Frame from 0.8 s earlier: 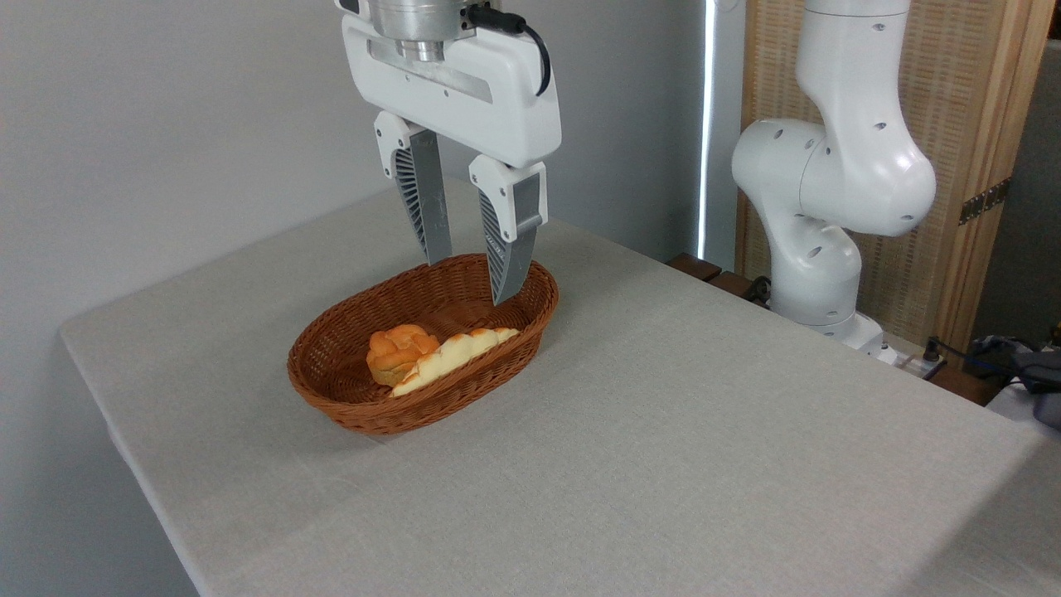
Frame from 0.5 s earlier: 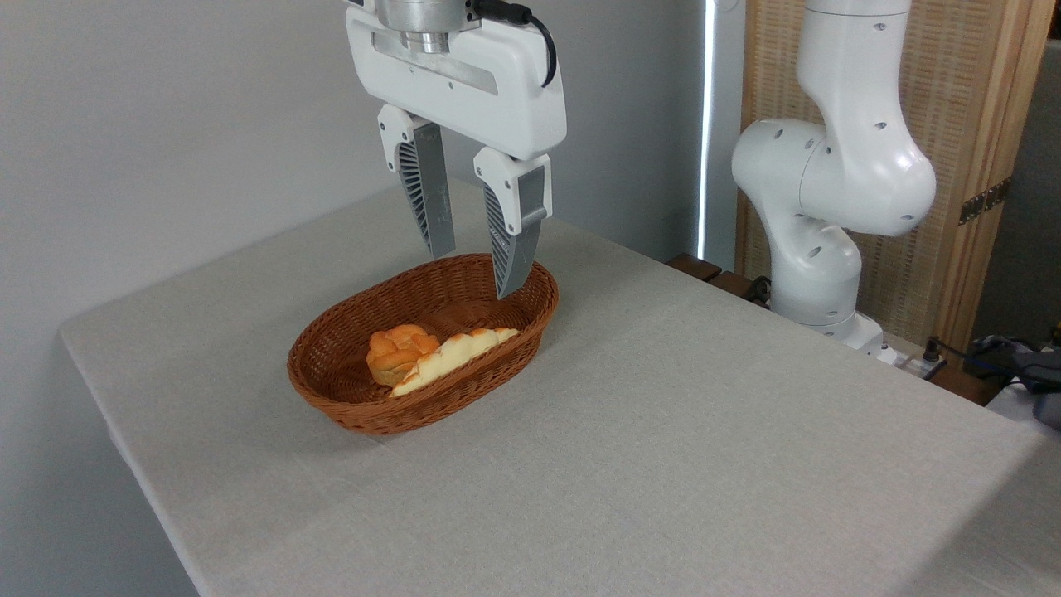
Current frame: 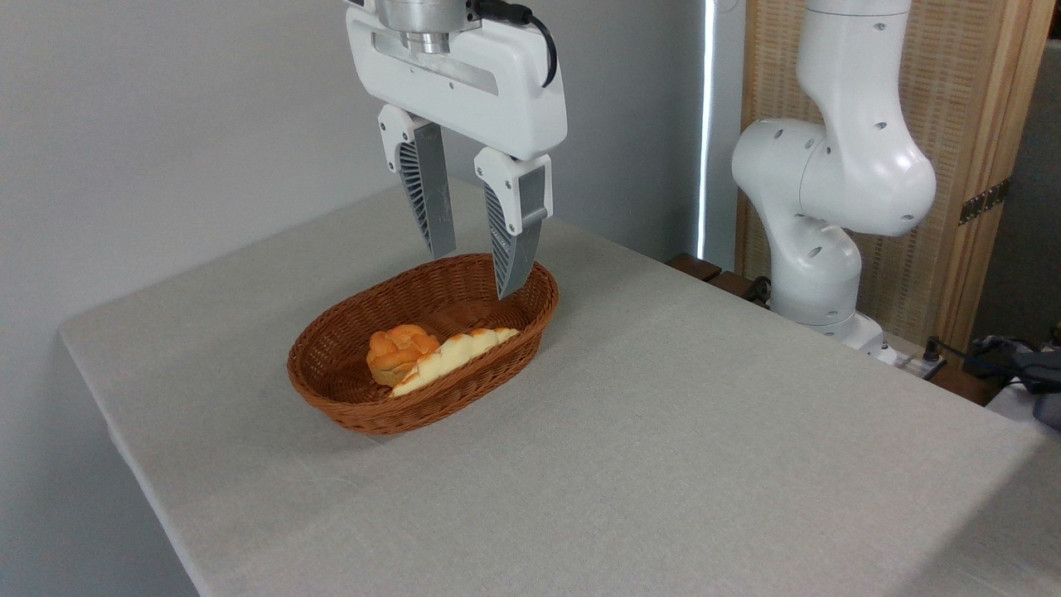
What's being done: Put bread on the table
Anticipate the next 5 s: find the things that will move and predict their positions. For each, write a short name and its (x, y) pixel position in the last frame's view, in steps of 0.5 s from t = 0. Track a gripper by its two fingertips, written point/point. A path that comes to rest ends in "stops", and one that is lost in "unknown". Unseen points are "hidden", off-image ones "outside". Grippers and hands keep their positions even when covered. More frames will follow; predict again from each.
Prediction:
white gripper with grey fingers: (502, 298)/(439, 255) (501, 295)/(439, 254) (473, 317)/(432, 282) (445, 339)/(424, 311) (446, 347)/(422, 322) (454, 352)/(421, 328) (456, 355)/(423, 331) (459, 359)/(424, 334) (456, 360)/(425, 337) (450, 357)/(427, 339) (443, 350)/(430, 340)

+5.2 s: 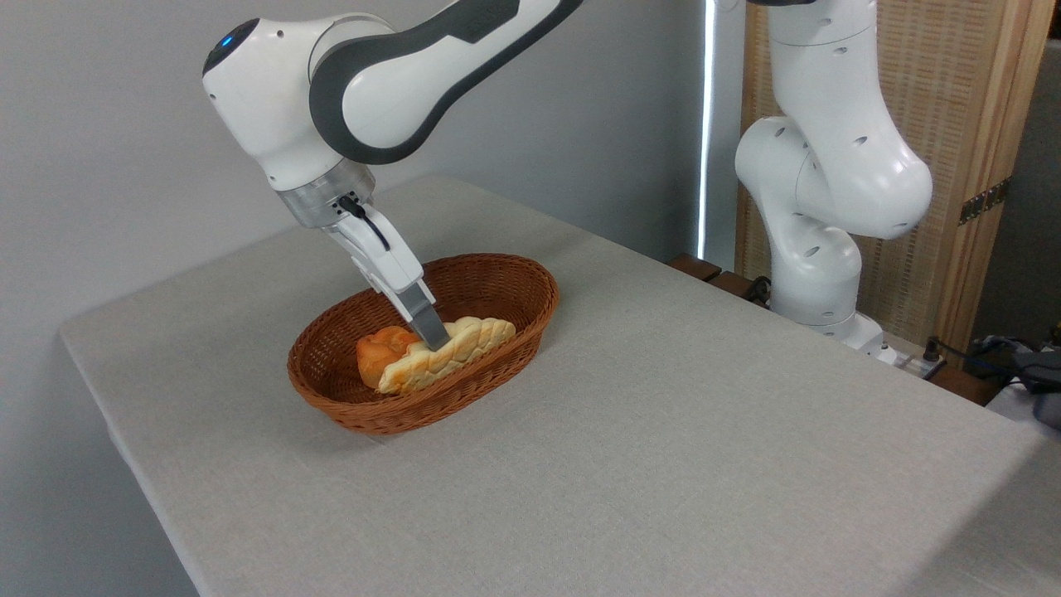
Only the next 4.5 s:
long braided bread: (446, 357) (446, 357) (445, 356) (440, 349) (427, 322) (464, 345) (500, 371) (497, 410) (507, 476) (529, 493)
white gripper with grey fingers: (439, 347)/(431, 340) (437, 345)/(431, 340) (436, 344)/(430, 339) (433, 336)/(426, 331) (424, 308)/(416, 301) (463, 330)/(454, 323) (500, 357)/(490, 348) (510, 365)/(484, 348) (512, 361)/(462, 328) (499, 342)/(446, 307)

